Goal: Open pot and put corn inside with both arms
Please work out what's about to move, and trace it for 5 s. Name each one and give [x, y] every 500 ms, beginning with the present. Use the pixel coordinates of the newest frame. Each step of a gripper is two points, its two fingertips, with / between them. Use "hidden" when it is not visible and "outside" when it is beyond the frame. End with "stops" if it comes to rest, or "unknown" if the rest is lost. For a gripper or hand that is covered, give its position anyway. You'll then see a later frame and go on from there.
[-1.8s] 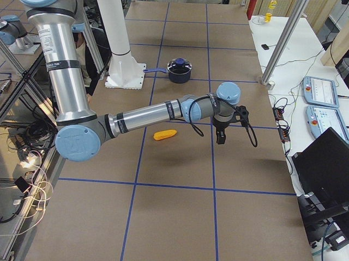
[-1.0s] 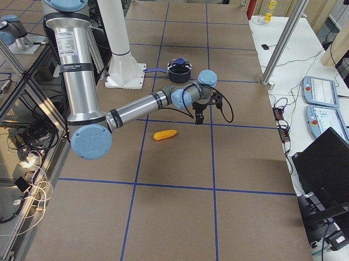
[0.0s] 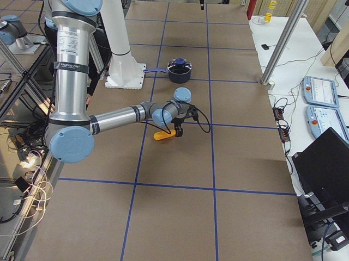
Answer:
yellow corn cob: [165, 134] [165, 134] [165, 134] [166, 133] [168, 131] [181, 126] [194, 121] [206, 117] [209, 116] [210, 116] [212, 115]
robot's left gripper: [202, 9]/[202, 10] [202, 14]/[203, 15] [202, 19]/[203, 21] [201, 20]/[203, 22] [199, 24]/[201, 26] [194, 33]/[195, 37] [189, 43]/[189, 48] [186, 51]/[186, 57] [183, 56]/[183, 62] [182, 59]/[181, 65] [181, 60]/[181, 66]
robot's right gripper: [173, 123]/[177, 136] [167, 127]/[171, 140] [164, 129]/[168, 140] [165, 132]/[167, 138] [167, 129]/[169, 134] [184, 119]/[185, 124] [195, 110]/[197, 115] [205, 114]/[207, 119] [209, 114]/[211, 119] stops

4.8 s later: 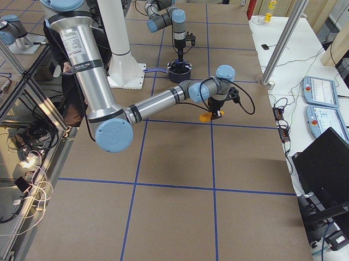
yellow corn cob: [212, 116] [212, 115] [214, 103] [211, 91] [203, 78] [195, 66] [189, 61] [185, 65] [181, 69] [178, 72] [178, 72]
glass lid with blue knob: [179, 65] [179, 65] [180, 60] [180, 57] hidden hidden hidden hidden hidden [193, 30] [191, 29]
robot's left gripper: [181, 60]/[181, 66] [181, 61]/[181, 66] [181, 59]/[180, 63] [183, 48]/[181, 53] [186, 41]/[184, 45] [189, 35]/[186, 38] [191, 31]/[188, 34] [193, 28]/[190, 31] [194, 26]/[191, 29] [195, 26]/[192, 29] [193, 23]/[189, 26]
robot's right gripper: [210, 114]/[212, 119] [211, 113]/[213, 118] [214, 105]/[216, 109] [211, 87]/[213, 92] [203, 73]/[204, 77] [194, 63]/[194, 67] [188, 59]/[188, 63] [184, 62]/[184, 65] [183, 64]/[183, 68] [182, 58]/[182, 66] [191, 58]/[191, 69]

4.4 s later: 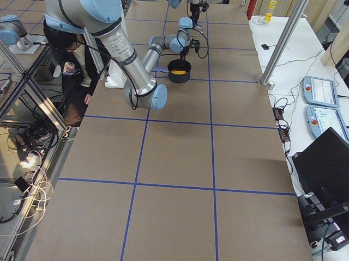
robot's left gripper: [195, 26]/[192, 29] [193, 23]/[190, 26] [191, 24]/[188, 27] [190, 25]/[187, 28] [190, 26]/[187, 28] [190, 26]/[187, 29] [191, 27]/[187, 29] [191, 27]/[188, 29] [192, 25]/[188, 29] [196, 18]/[191, 21] [198, 7]/[193, 10]
robot's right gripper: [182, 60]/[182, 67] [189, 57]/[189, 67] [199, 65]/[200, 76] [201, 70]/[203, 81] [201, 70]/[203, 82] [201, 71]/[203, 82] [201, 71]/[203, 82] [201, 71]/[203, 82] [201, 72]/[203, 83] [205, 80]/[207, 91] [210, 99]/[213, 112]

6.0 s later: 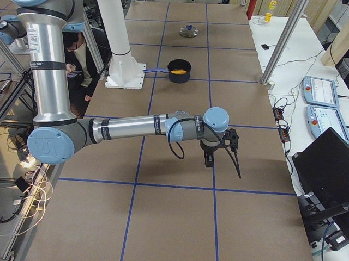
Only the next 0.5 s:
robot's right gripper: [206, 144]/[207, 162] [206, 152]/[207, 171]

